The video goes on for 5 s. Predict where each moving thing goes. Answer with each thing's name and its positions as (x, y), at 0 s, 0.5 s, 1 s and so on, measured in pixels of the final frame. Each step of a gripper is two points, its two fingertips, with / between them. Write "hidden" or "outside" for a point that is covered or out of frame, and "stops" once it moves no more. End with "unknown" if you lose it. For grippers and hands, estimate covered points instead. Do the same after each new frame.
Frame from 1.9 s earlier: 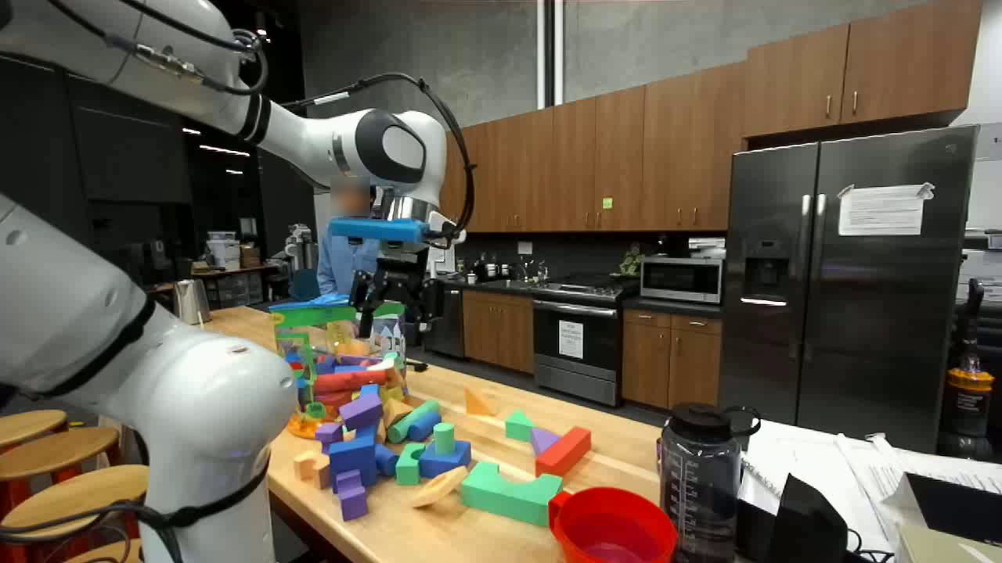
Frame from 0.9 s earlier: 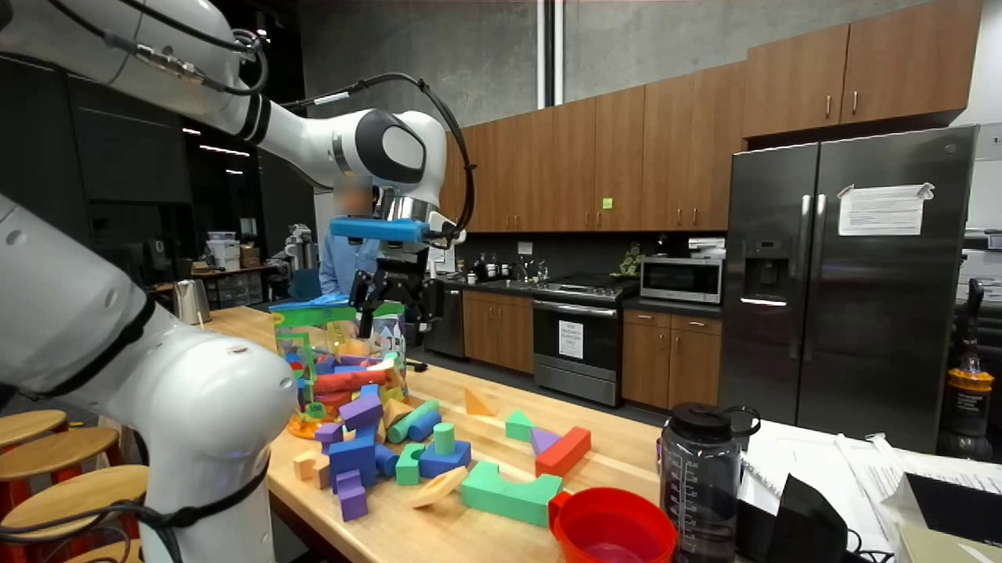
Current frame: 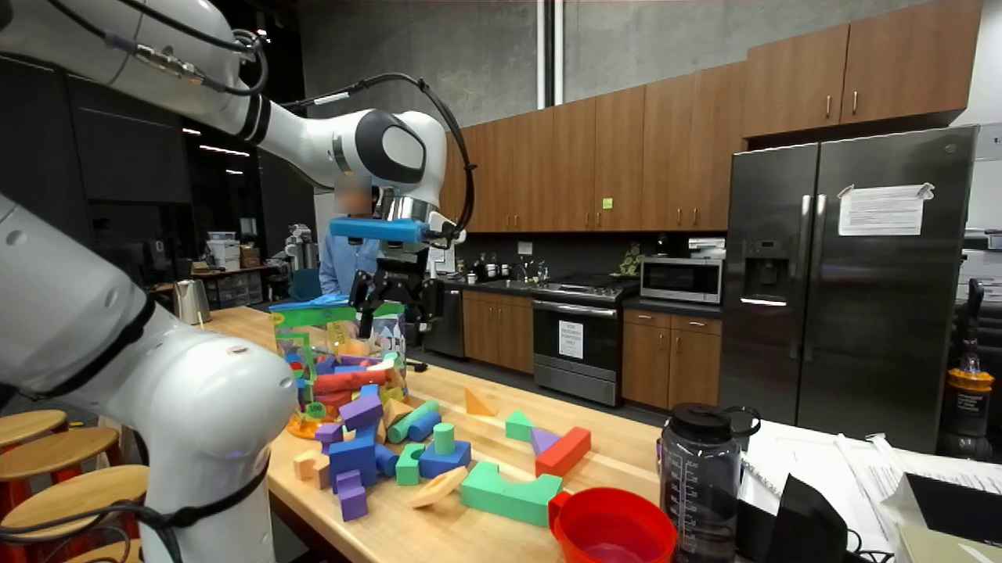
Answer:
gripper: (416, 349)/(367, 341) (415, 351)/(366, 342) (425, 350)/(375, 348) (443, 338)/(393, 348) (446, 318)/(400, 328) (434, 300)/(392, 306) (409, 288)/(367, 291) (385, 286)/(343, 290) (380, 281)/(340, 286) (378, 279)/(343, 290) (364, 283)/(328, 292)

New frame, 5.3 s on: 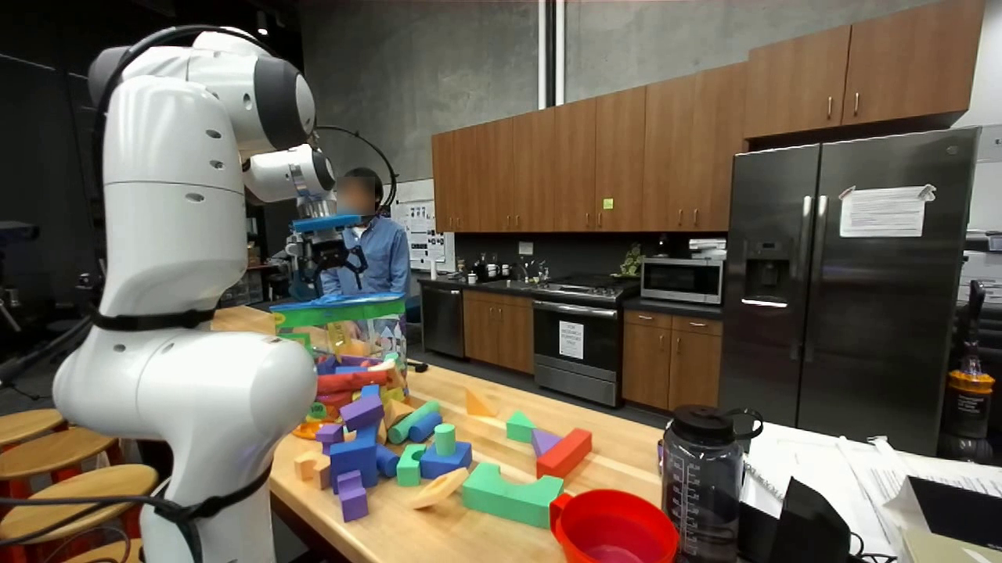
gripper: (360, 290)/(323, 298) (351, 295)/(313, 303) (335, 297)/(297, 305) (355, 309)/(320, 318) (366, 314)/(332, 324) (371, 313)/(337, 323) (372, 316)/(339, 325) (371, 320)/(338, 329) (370, 326)/(336, 335) stops

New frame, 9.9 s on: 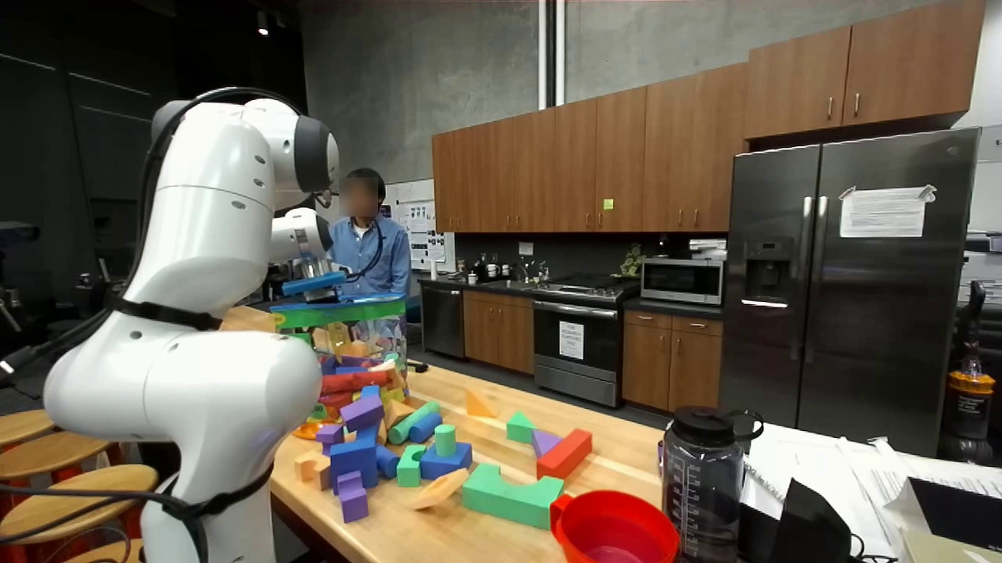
gripper: (353, 341)/(318, 350) (356, 347)/(321, 358) (382, 337)/(351, 351) (396, 334)/(365, 348) (368, 343)/(335, 352) (360, 347)/(329, 357) (370, 347)/(340, 359) (382, 334)/(355, 343) (384, 322)/(357, 330) (379, 321)/(350, 331) (362, 331)/(330, 341)

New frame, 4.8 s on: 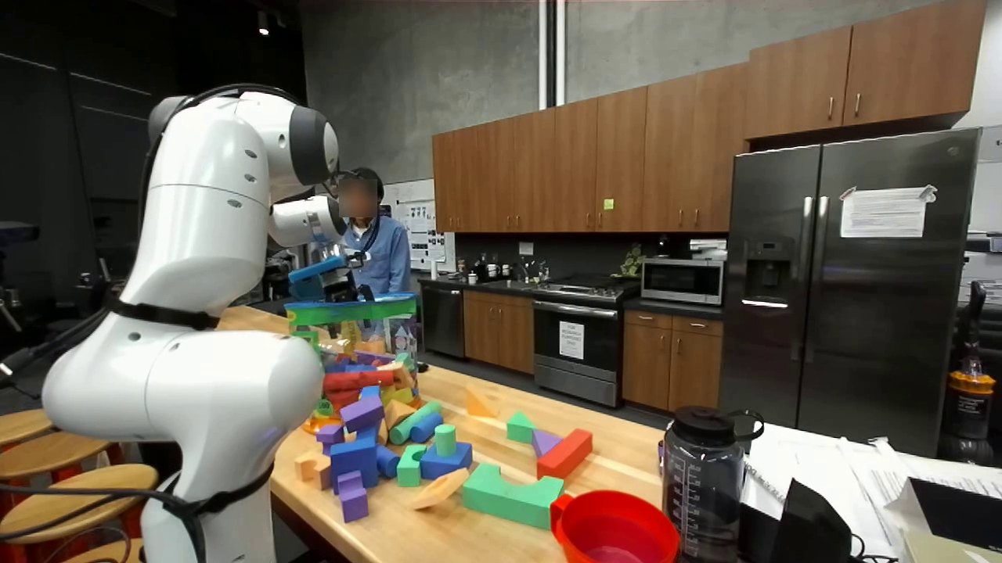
long purple foam block: (366, 360) (366, 360) (366, 360) (366, 360) (366, 360) (366, 360) (366, 360) (366, 360) (366, 360) (378, 361) (387, 362)
gripper: (368, 328)/(337, 338) (364, 335)/(332, 344) (380, 339)/(349, 346) (382, 338)/(350, 344) (384, 344)/(352, 350) (383, 348)/(350, 354) (381, 349)/(348, 357) (375, 347)/(342, 355) (374, 348)/(341, 356) (385, 352)/(353, 360) (390, 353)/(363, 361)

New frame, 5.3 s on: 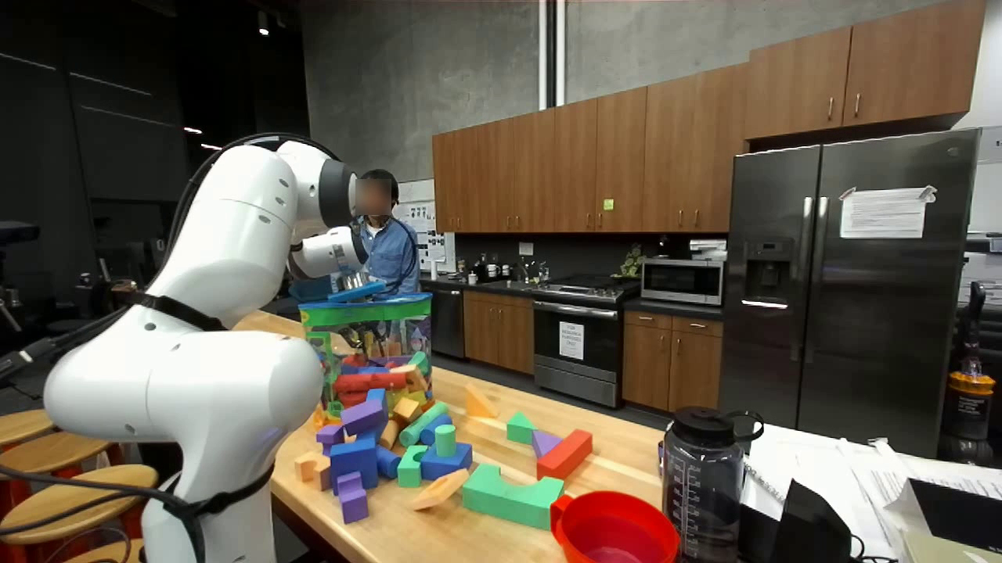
long purple foam block: (390, 363) (391, 363) (392, 362) (398, 356) (409, 343) (413, 337) (416, 327) (418, 316) (419, 310) (416, 291) (412, 269)
gripper: (384, 355)/(369, 360) (377, 354)/(375, 354) (378, 351)/(377, 352) (382, 341)/(381, 341) (399, 322)/(398, 322) (402, 316)/(401, 316) (407, 299)/(407, 299) (410, 288)/(410, 288) (412, 282)/(411, 282) (416, 255)/(415, 255) (404, 239)/(403, 240)

